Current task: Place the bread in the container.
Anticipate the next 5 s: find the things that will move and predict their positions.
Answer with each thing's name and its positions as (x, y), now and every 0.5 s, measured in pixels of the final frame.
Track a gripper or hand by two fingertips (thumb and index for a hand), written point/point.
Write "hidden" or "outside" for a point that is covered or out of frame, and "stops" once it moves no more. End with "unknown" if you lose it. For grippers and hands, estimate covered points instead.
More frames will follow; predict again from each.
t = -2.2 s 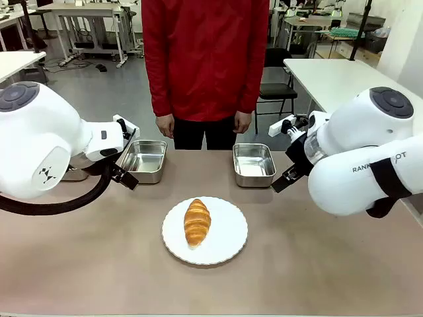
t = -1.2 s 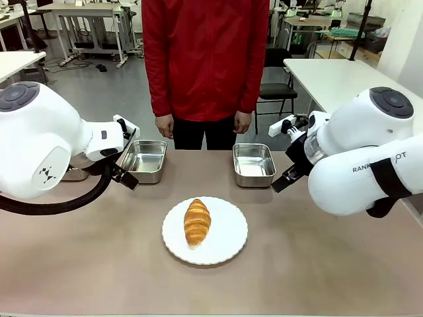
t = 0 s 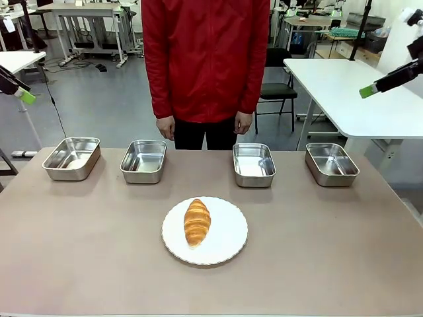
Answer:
robot's left gripper: (33, 102)/(30, 92) (28, 95)/(23, 86) (8, 80)/(3, 73) outside stops
robot's right gripper: (372, 89)/(358, 95) (387, 81)/(372, 87) (417, 75)/(404, 80) outside/(411, 83) (419, 77)/(406, 82) stops

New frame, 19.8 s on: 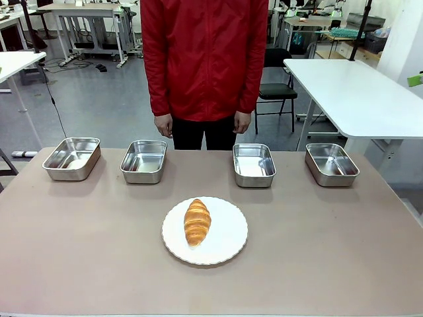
hand on the left: (171, 134)/(170, 137) (139, 134)/(128, 141) (115, 131)/(99, 136) (108, 132)/(90, 137) (105, 133)/(87, 137) stops
hand on the right: (236, 129)/(235, 132) (236, 129)/(235, 132) (236, 129)/(235, 132) (236, 129)/(235, 132) (236, 129)/(235, 132) (236, 129)/(235, 132) (242, 127)/(241, 130) (254, 125)/(253, 128) (243, 129)/(241, 132) (233, 131)/(232, 134) (235, 130)/(234, 133)
robot's left gripper: outside outside outside outside outside outside outside outside (3, 71)/outside (72, 80)/(58, 79) (156, 145)/(134, 142)

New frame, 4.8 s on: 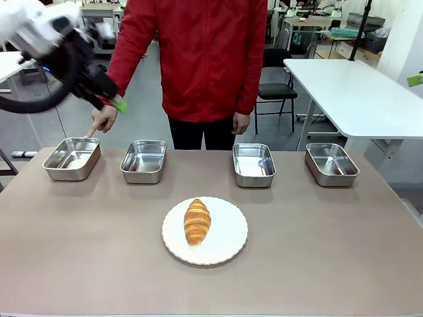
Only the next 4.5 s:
robot's left gripper: (127, 114)/(108, 112) (167, 161)/(142, 158) (168, 156)/(143, 153) (204, 187)/(173, 182) (206, 211)/(174, 203) (205, 218)/(172, 212) (214, 224)/(181, 220) (214, 227)/(182, 223) (216, 230)/(184, 226) (211, 232)/(191, 229)

